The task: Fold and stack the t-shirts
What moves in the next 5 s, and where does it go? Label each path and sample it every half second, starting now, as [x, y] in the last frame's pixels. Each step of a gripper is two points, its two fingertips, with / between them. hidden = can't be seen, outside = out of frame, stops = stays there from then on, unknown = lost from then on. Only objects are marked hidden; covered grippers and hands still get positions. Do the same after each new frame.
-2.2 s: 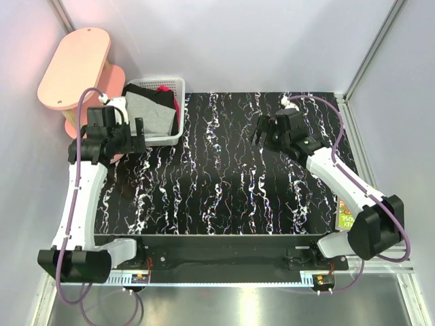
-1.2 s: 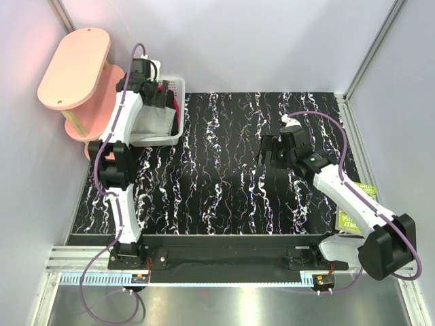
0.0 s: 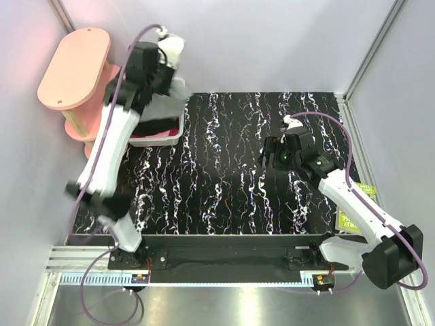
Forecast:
grey t-shirt: [156, 102] [169, 157] [185, 193] [214, 149] [215, 149] [215, 149] [215, 150] [213, 150] [206, 150] [190, 156] [173, 162]
robot's left gripper: [167, 80]/[167, 80] [191, 119]/[191, 119] [196, 161]/[196, 161] [155, 133]/[175, 143] [169, 143]/[189, 156] [211, 140]/[228, 152] [232, 147]/[247, 160] [232, 155]/[232, 155] [218, 130]/[218, 130] [192, 154]/[192, 154] [135, 151]/[135, 151]
robot's right gripper: [259, 160]/[278, 161] [267, 157]/[283, 158] [268, 157]/[282, 158] [254, 176]/[268, 176] [242, 171]/[258, 172] [282, 144]/[299, 151] [282, 154]/[299, 160] [282, 153]/[298, 159] [280, 158]/[294, 163] [277, 159]/[291, 164] [256, 165]/[267, 168]

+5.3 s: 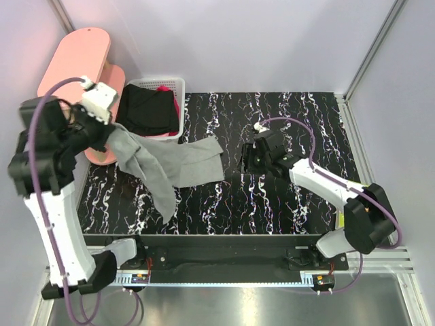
grey t-shirt: [165, 165] [127, 179] [192, 180] [220, 184] [228, 187] stops
robot's left gripper: [115, 126]/[115, 126] [103, 118]/[103, 118] [225, 148]/[225, 148] [250, 149]/[256, 169] [193, 139]/[207, 155] [177, 177]/[190, 194] [181, 175]/[193, 192] [178, 178]/[190, 194] [176, 182]/[187, 198] [172, 183]/[184, 200] [168, 190]/[179, 208]
robot's right gripper: [238, 168]/[249, 169] [252, 155]/[265, 155] [266, 155]/[278, 155] [270, 159]/[282, 159] [264, 169]/[277, 168] [250, 209]/[263, 209] [252, 229]/[265, 230] [250, 221]/[262, 221] [255, 214]/[263, 213] [255, 221]/[267, 222] [254, 221]/[265, 221]

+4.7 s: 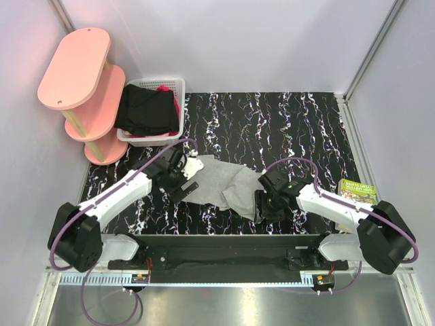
grey t-shirt: [228, 188] [228, 188] [228, 188] [225, 186] [221, 188] [236, 206] [242, 192] [242, 173] stops
robot's left gripper: [170, 179]/[182, 197] [169, 191]/[180, 208] [173, 191]/[182, 203] [175, 190]/[175, 190] [155, 158]/[155, 158] [156, 192]/[156, 192] [173, 177]/[174, 179] [172, 141]/[186, 161] [188, 172]/[197, 193] [192, 158]/[202, 177] [189, 163]/[199, 181]
robot's right gripper: [255, 222]/[266, 222] [253, 220]/[264, 221] [255, 221]/[259, 222] [258, 208]/[258, 208] [280, 190]/[280, 190] [300, 180]/[300, 180] [293, 151]/[293, 151] [281, 136]/[294, 141] [278, 165]/[286, 169] [278, 183]/[286, 187] [279, 188]/[286, 191]

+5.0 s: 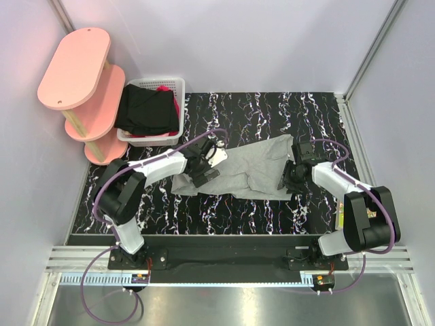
grey t-shirt: [242, 170] [242, 170] [242, 170] [242, 170] [242, 170] [242, 170] [242, 170] [242, 170] [238, 171] [228, 172] [209, 174]
robot's left gripper: [189, 163]/[199, 181] [190, 166]/[195, 175] [189, 164]/[194, 172] [187, 163]/[192, 171] [186, 163]/[191, 171] [186, 164]/[191, 171] [185, 166]/[189, 173] [184, 165]/[189, 172] [185, 166]/[185, 166] [160, 140]/[160, 140] [85, 129]/[85, 129]
robot's right gripper: [278, 188]/[287, 191] [276, 188]/[285, 192] [276, 186]/[288, 192] [276, 188]/[287, 194] [279, 190]/[291, 196] [281, 192]/[290, 196] [280, 190]/[288, 194] [282, 193]/[286, 195] [284, 188]/[284, 188] [298, 168]/[298, 168] [348, 146]/[348, 146]

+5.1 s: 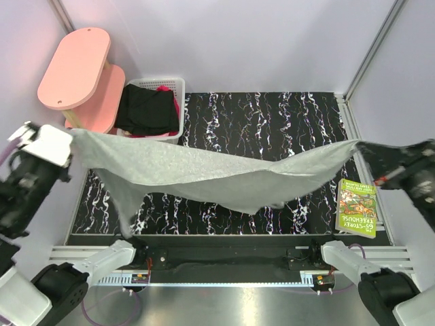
grey t-shirt: [207, 175] [240, 210] [236, 206] [233, 201] stops
robot's left gripper: [76, 127]/[76, 127] [136, 173]/[136, 173] [161, 164]/[161, 164] [158, 150]/[160, 151] [144, 144]/[161, 159] [160, 167]/[168, 175] [166, 172]/[169, 175] stops
robot's right gripper: [360, 139]/[360, 139] [337, 133]/[337, 133] [305, 131]/[305, 131] [305, 126]/[305, 126] [301, 125]/[301, 125] [297, 128]/[297, 128] stops

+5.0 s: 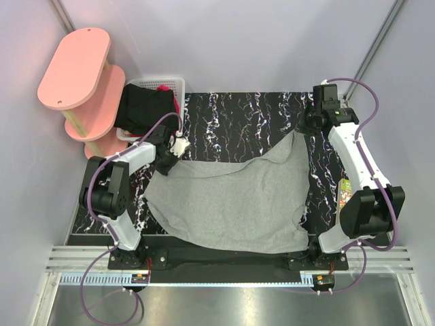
grey t-shirt: [233, 200] [232, 198] [231, 196] [228, 182] [226, 189] [226, 194] [226, 199] stops
robot's left gripper: [166, 174]/[166, 174] [159, 163]/[159, 163] [155, 144]/[155, 144] [147, 137]/[147, 137] [141, 149]/[141, 149] [141, 158]/[141, 158] [143, 169]/[143, 169] [144, 169]/[144, 169] [144, 170]/[144, 170] [145, 171]/[145, 171] [137, 168]/[148, 177]
robot's right gripper: [298, 129]/[298, 129] [298, 130]/[298, 130] [299, 124]/[299, 124] [296, 104]/[296, 104] [295, 132]/[295, 132] [296, 150]/[296, 150] [276, 189]/[276, 189] [272, 196]/[295, 204] [272, 169]/[294, 177] [274, 171]/[294, 179] [278, 169]/[297, 179]

